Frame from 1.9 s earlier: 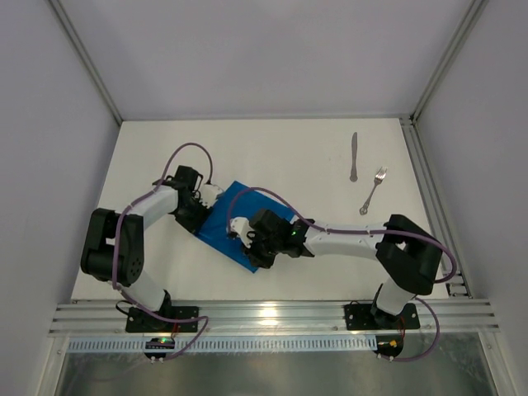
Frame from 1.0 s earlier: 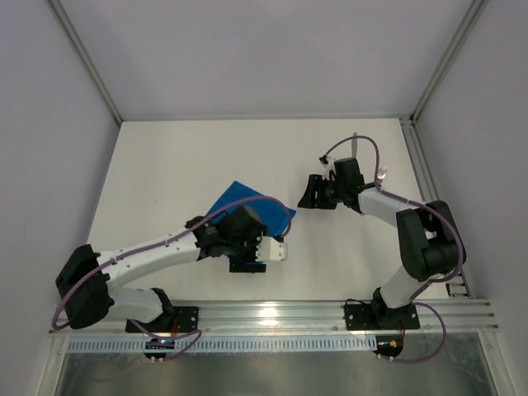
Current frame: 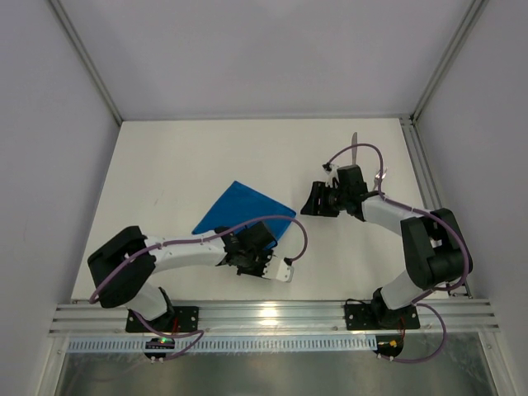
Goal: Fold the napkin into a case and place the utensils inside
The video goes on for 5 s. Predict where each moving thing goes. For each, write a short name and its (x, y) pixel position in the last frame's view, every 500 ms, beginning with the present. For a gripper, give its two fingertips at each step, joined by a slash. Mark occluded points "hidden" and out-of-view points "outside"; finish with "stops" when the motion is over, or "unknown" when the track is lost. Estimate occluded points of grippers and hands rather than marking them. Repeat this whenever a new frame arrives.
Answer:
blue cloth napkin: (244, 226) (240, 220) (238, 217) (236, 217) (234, 217) (232, 217) (231, 219) (230, 221) (235, 220) (245, 218) (266, 214)
robot's left gripper: (257, 268)/(256, 272) (250, 265)/(250, 265) (247, 250)/(247, 250) (247, 249)/(247, 249) (246, 248)/(246, 248) (246, 247)/(246, 247) (244, 245)/(244, 245) (241, 242)/(241, 242) (239, 234)/(239, 234) (248, 222)/(248, 222) (266, 216)/(266, 216)
robot's right gripper: (302, 212)/(313, 213) (290, 215)/(302, 216) (280, 212)/(291, 214) (277, 207)/(288, 210) (278, 203)/(290, 206) (272, 206)/(283, 207) (277, 211)/(280, 212) (280, 220)/(280, 220) (283, 218)/(283, 218) (288, 190)/(288, 190) (307, 176)/(307, 176)

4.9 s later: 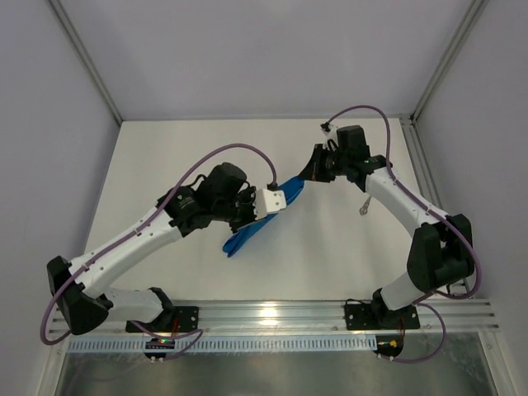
blue cloth napkin: (259, 215) (290, 212) (328, 216) (361, 219) (363, 216) (324, 206) (283, 202) (263, 199) (245, 201) (241, 201) (236, 201)
robot's left gripper: (259, 219)/(259, 219) (292, 211)/(292, 211) (328, 215)/(328, 215) (365, 215)/(365, 215) (367, 211)/(367, 211) (296, 194)/(296, 194) (253, 199)/(253, 199) (231, 199)/(231, 199) (211, 202)/(211, 202) (209, 207)/(209, 207) (202, 212)/(202, 212)
robot's right gripper: (300, 177)/(300, 177) (328, 173)/(328, 173) (363, 179)/(363, 179) (399, 180)/(399, 180) (393, 175)/(393, 175) (320, 149)/(320, 149) (267, 160)/(267, 160) (236, 158)/(253, 158) (265, 223)/(281, 215) (248, 243)/(261, 229) (257, 241)/(263, 235)

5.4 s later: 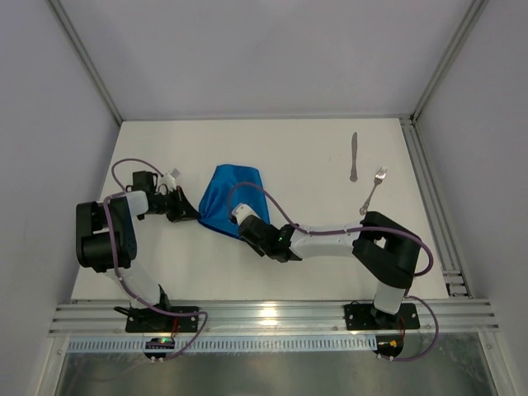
robot's left gripper: (200, 216)/(200, 216) (200, 218)/(200, 218) (196, 217)/(198, 216) (184, 208)/(192, 218) (203, 220)/(203, 240) (205, 216)/(205, 223) (204, 224)/(204, 224) (204, 222)/(204, 222) stops
robot's right gripper: (259, 242)/(264, 236) (264, 240)/(264, 240) (264, 236)/(264, 236) (265, 238)/(265, 238) (264, 232)/(264, 232) (265, 229)/(265, 229) (264, 235)/(278, 227) (266, 233)/(279, 240) (264, 224)/(273, 234) (257, 219)/(265, 229) (255, 223)/(262, 229)

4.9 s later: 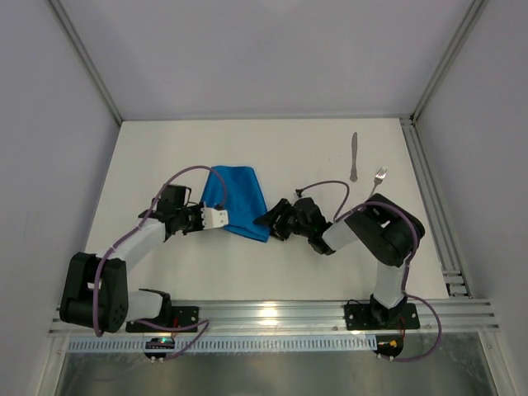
blue cloth napkin: (235, 203) (236, 204) (235, 205) (234, 206) (233, 206) (233, 206) (231, 207) (226, 210) (220, 211) (214, 208) (214, 206)
robot's left gripper: (203, 220)/(203, 220) (202, 216)/(202, 216) (200, 214)/(200, 214) (199, 213)/(199, 213) (200, 215)/(200, 215) (199, 215)/(199, 215) (199, 217)/(199, 217) (200, 239)/(201, 246) (200, 222)/(204, 249) (212, 217)/(218, 243) (217, 216)/(223, 240)
robot's right gripper: (255, 222)/(261, 229) (258, 229)/(270, 234) (252, 237)/(267, 220) (228, 241)/(239, 218) (212, 238)/(222, 214) (230, 234)/(237, 217) (254, 232)/(255, 231) (253, 236)/(253, 236) (253, 230)/(253, 230) (247, 223)/(247, 223) (247, 226)/(247, 226)

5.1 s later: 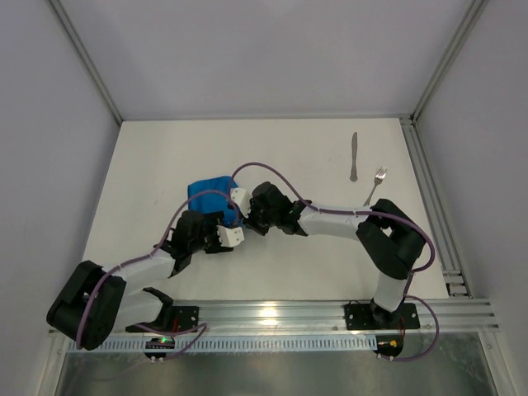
blue cloth napkin: (214, 205) (215, 205) (231, 206) (238, 211) (234, 198) (243, 137) (246, 173) (239, 202) (232, 213) (230, 216) (229, 219)
robot's left gripper: (217, 217)/(223, 236) (199, 227)/(201, 234) (195, 214)/(195, 214) (186, 195)/(186, 195) (192, 194)/(192, 194) (207, 134)/(207, 134) (214, 191)/(214, 191) (203, 228)/(203, 228) (196, 236)/(197, 237) (194, 237)/(194, 256) (192, 216)/(196, 222)
robot's right gripper: (247, 226)/(247, 226) (249, 227)/(249, 227) (254, 224)/(254, 224) (258, 198)/(258, 198) (263, 193)/(263, 193) (272, 120)/(272, 120) (276, 179)/(276, 179) (267, 230)/(267, 229) (280, 250)/(283, 237) (275, 221)/(282, 212) (268, 210)/(269, 209)

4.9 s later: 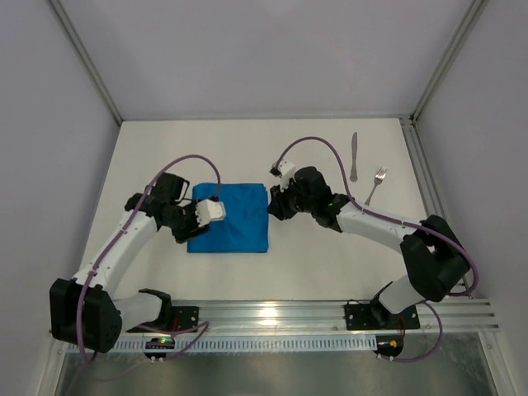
blue cloth napkin: (229, 219) (229, 219) (229, 219) (229, 219) (229, 219) (229, 219) (229, 218) (227, 217) (229, 220) (235, 226) (243, 231)
robot's left gripper: (194, 227)/(196, 238) (193, 216)/(199, 220) (184, 200)/(196, 205) (193, 221)/(202, 238) (192, 234)/(197, 248) (188, 193)/(204, 197) (193, 190)/(200, 191) (192, 189)/(202, 191) (199, 193)/(199, 193) (198, 200)/(198, 200) (209, 215)/(209, 215)
robot's right gripper: (268, 209)/(272, 206) (260, 240)/(260, 240) (263, 249)/(263, 249) (259, 239)/(262, 233) (263, 232)/(266, 226) (256, 211)/(256, 211) (256, 213)/(256, 213) (255, 212)/(255, 212) (248, 210)/(248, 210) (251, 214)/(251, 214) (255, 213)/(255, 213)

